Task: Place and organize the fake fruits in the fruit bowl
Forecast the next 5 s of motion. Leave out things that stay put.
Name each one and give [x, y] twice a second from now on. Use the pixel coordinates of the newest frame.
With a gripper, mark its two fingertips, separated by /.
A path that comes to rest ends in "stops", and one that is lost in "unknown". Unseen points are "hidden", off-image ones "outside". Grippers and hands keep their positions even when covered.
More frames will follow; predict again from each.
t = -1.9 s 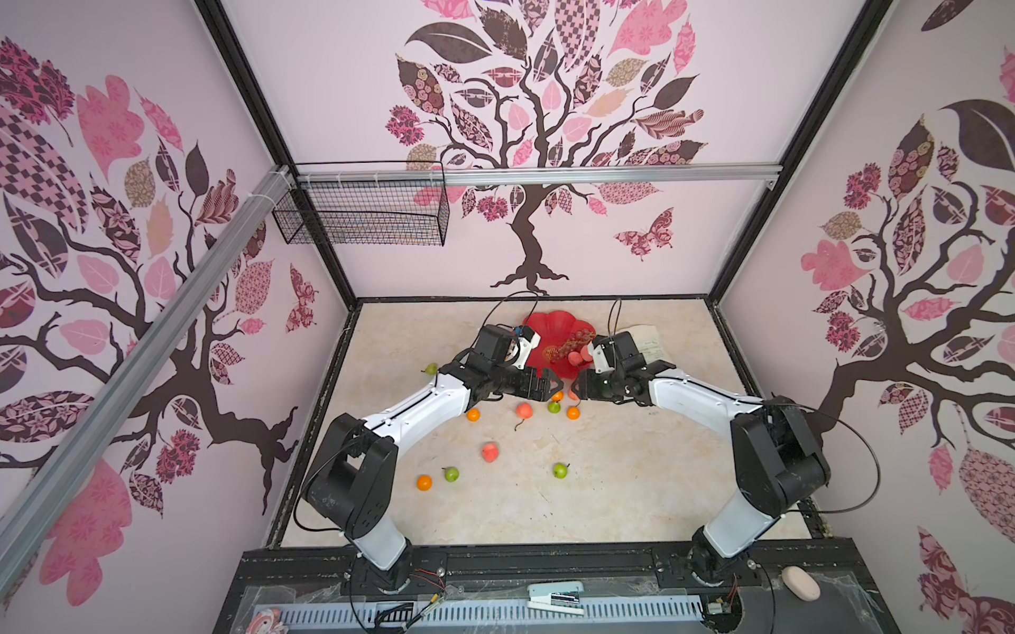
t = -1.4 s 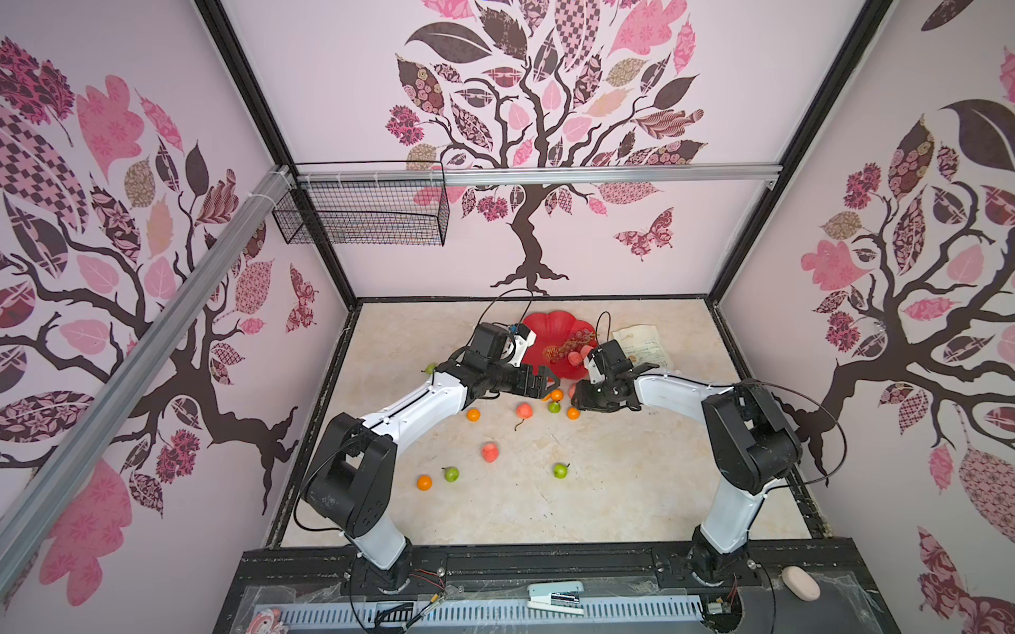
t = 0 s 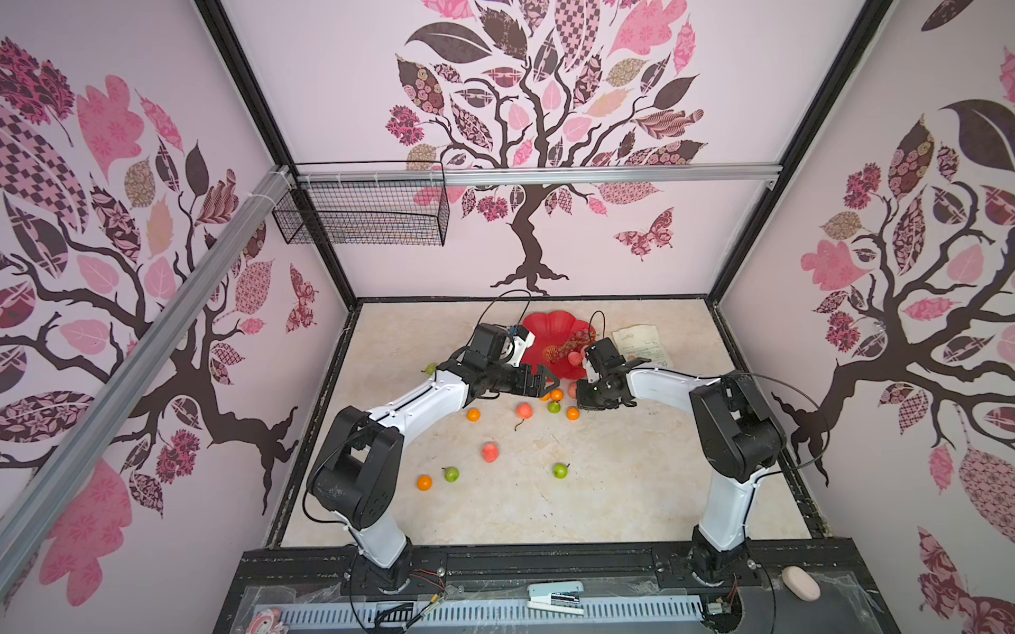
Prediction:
pink peach: [576, 390] [579, 388] hidden [580, 361] [570, 358] [567, 361] stops
left gripper: [555, 390]/[560, 377] [557, 390]/[561, 377] [565, 399]/[571, 387] [557, 370]/[560, 358] [550, 360]/[553, 347] [550, 360]/[553, 347] [550, 360]/[553, 347] [534, 374]/[537, 359] [514, 391]/[516, 373] [495, 406]/[495, 387] [478, 419]/[474, 400]
right gripper: [574, 398]/[576, 382] [579, 396]/[580, 382] [590, 390]/[592, 374] [582, 370]/[583, 354] [571, 366]/[571, 350] [567, 369]/[567, 353] [566, 372]/[565, 358] [567, 379]/[566, 362] [567, 386]/[568, 368] [550, 401]/[551, 383] [520, 422]/[520, 403]

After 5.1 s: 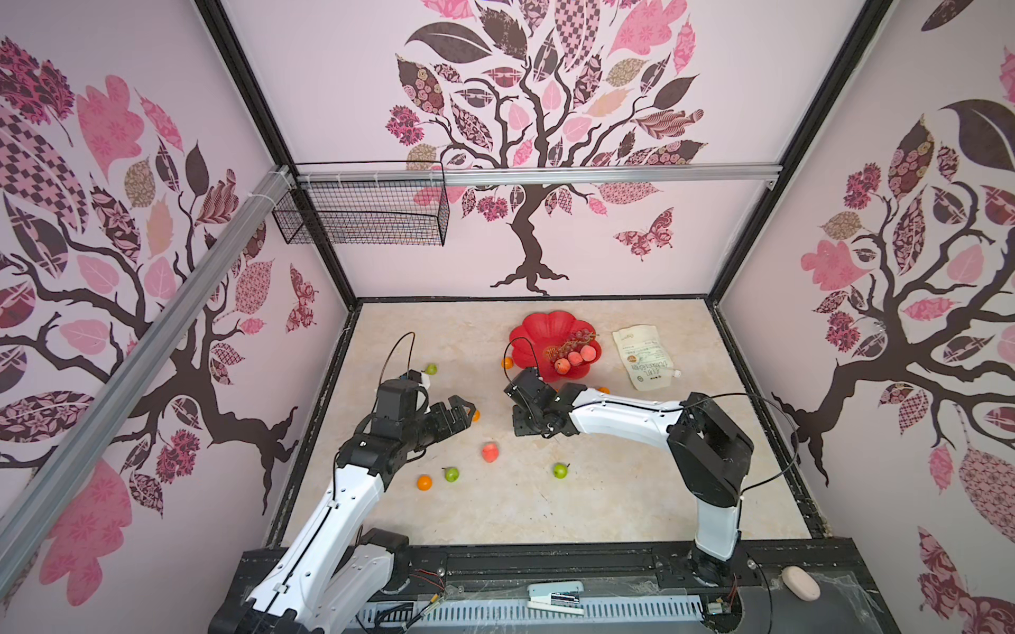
left gripper: [474, 422]/[469, 403] [468, 415]/[464, 398] [469, 415]/[466, 398] [472, 414]/[468, 398] [475, 414]/[471, 398] [481, 418]/[478, 401] [493, 415]/[492, 398] [516, 404]/[517, 388] [531, 394]/[533, 378] [541, 384]/[544, 370] [551, 374]/[554, 361]
right gripper: [514, 426]/[514, 407] [512, 425]/[516, 407] [512, 423]/[523, 406] [513, 422]/[523, 406] [515, 421]/[523, 405] [518, 419]/[522, 404] [532, 410]/[533, 394] [561, 390]/[561, 374] [573, 380]/[573, 364] stops

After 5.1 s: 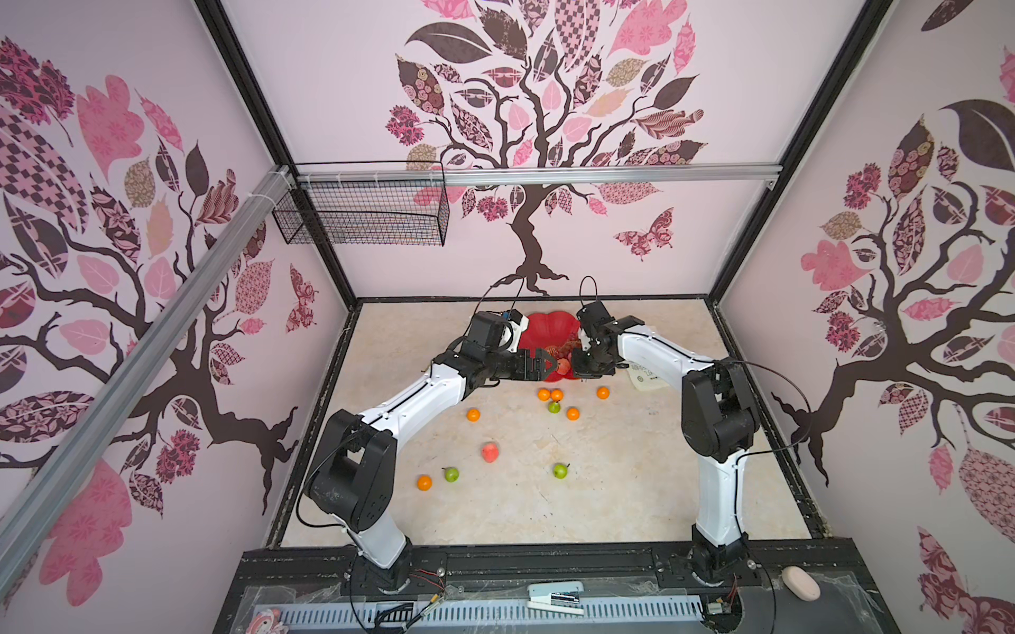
pink peach: [490, 452] [490, 452] [490, 452] [490, 452] [490, 452] hidden hidden hidden hidden hidden [528, 423]
left gripper: [553, 372]/[557, 360] [552, 373]/[555, 360] [533, 383]/[535, 367] [497, 411]/[497, 391] [466, 434]/[464, 414] [445, 427]/[439, 408] [440, 422]/[433, 403] [439, 422]/[433, 403] [441, 422]/[436, 403] [459, 423]/[454, 406] [487, 419]/[485, 402]
right gripper: [573, 374]/[573, 358] [576, 374]/[576, 355] [568, 384]/[568, 365] [532, 419]/[530, 400] [493, 451]/[487, 433] [486, 460]/[478, 441] [485, 464]/[479, 446] [485, 462]/[480, 447] [485, 461]/[481, 447] [493, 460]/[487, 446] [521, 437]/[516, 423]

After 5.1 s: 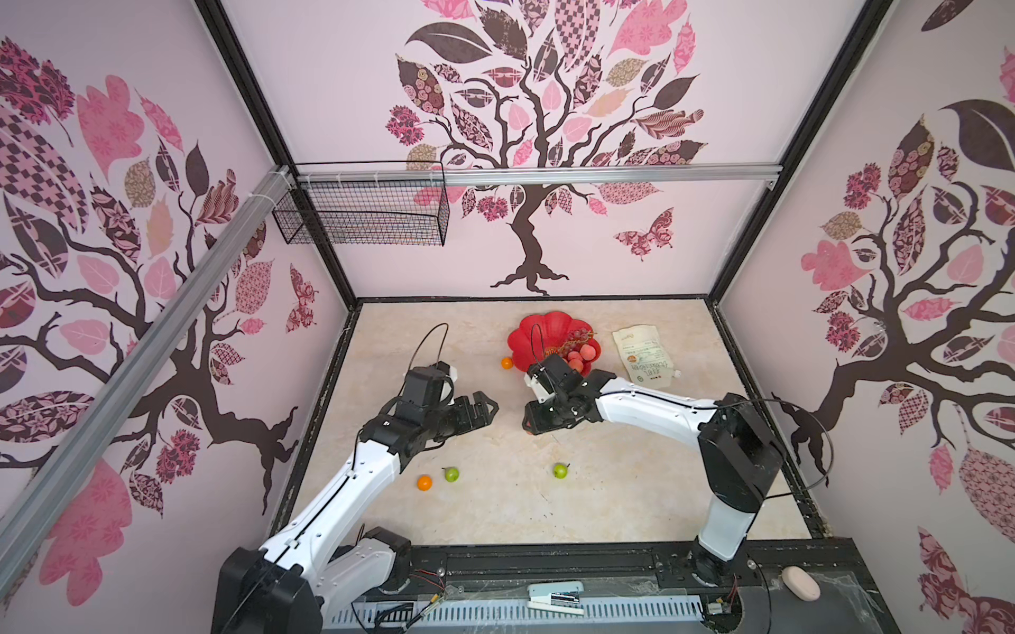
pink peach: [528, 423] [574, 386] [579, 359] [575, 347] [570, 347] [566, 349] [565, 350] [565, 350] [565, 350] hidden hidden
left gripper: [493, 418]/[492, 401] [539, 385]/[541, 371] [555, 365]/[557, 351] [546, 356]/[547, 342] [545, 357]/[545, 343] [546, 358]/[546, 344] [546, 359]/[546, 344] [546, 360]/[546, 346] [549, 366]/[550, 352] [576, 398]/[583, 384] [583, 405]/[591, 391]
right gripper: [528, 431]/[523, 417] [573, 394]/[571, 379] [578, 366]/[578, 351] [575, 355]/[575, 339] [567, 353]/[567, 339] [561, 354]/[561, 339] [559, 354]/[559, 337] [559, 350]/[559, 331] [565, 352]/[565, 333] [592, 385]/[592, 366] [596, 392]/[599, 375]

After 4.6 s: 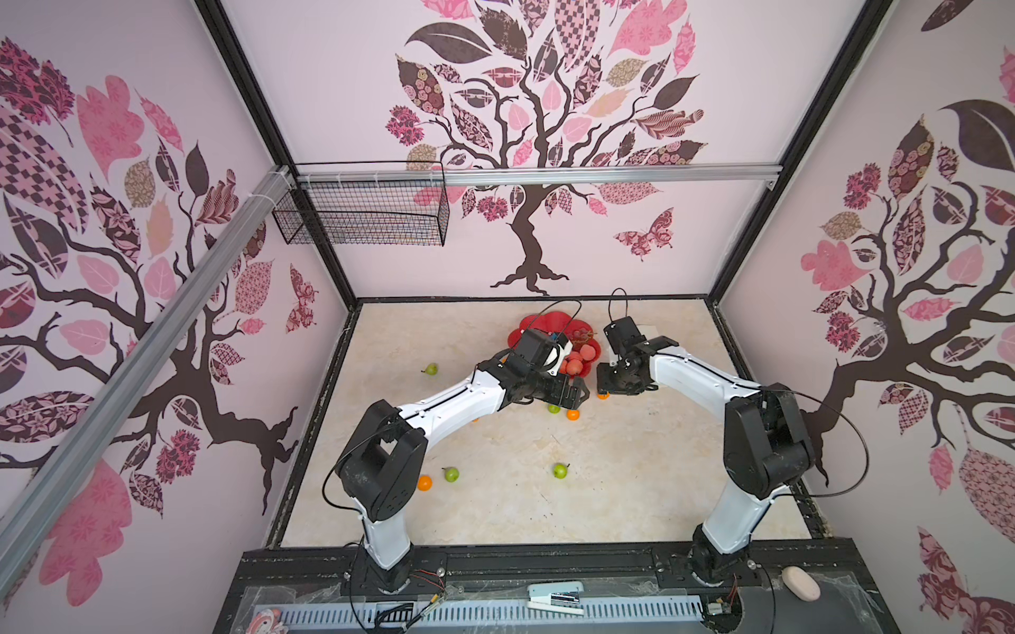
left gripper: [582, 404]/[590, 390] [583, 405]/[591, 391] [584, 406]/[592, 391] [584, 406]/[592, 391] [584, 406]/[592, 391] [570, 392]/[577, 377] [558, 377]/[562, 363] [543, 360]/[545, 347] [519, 343]/[517, 328] [514, 337]/[510, 323] [512, 334]/[508, 320]
right gripper: [598, 391]/[598, 372] [596, 392]/[600, 376] [593, 393]/[601, 379] [595, 395]/[604, 382] [596, 395]/[606, 385] [596, 389]/[601, 377] [592, 378]/[594, 365] [570, 353]/[570, 340] [541, 353]/[541, 341] [536, 359]/[541, 348] [535, 364]/[543, 354]

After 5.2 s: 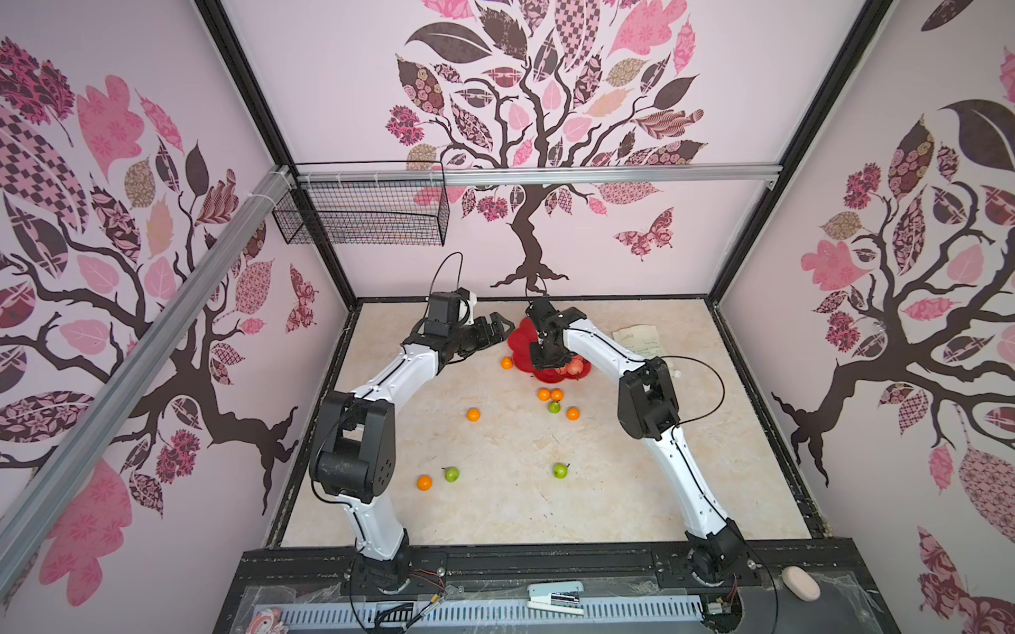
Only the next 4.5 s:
left gripper: [512, 334]/[508, 320] [511, 334]/[508, 320] [523, 342]/[523, 327] [541, 373]/[544, 357] [556, 411]/[561, 396] [551, 412]/[558, 397] [549, 409]/[555, 395] [549, 409]/[555, 395] [546, 407]/[553, 392] [537, 396]/[542, 381]
right gripper: [536, 366]/[544, 357] [532, 361]/[542, 349] [542, 354]/[544, 338] [559, 376]/[559, 359] [575, 411]/[577, 394] [569, 417]/[569, 400] [568, 417]/[572, 404] [568, 417]/[573, 405] [569, 417]/[574, 406] [571, 399]/[573, 387]

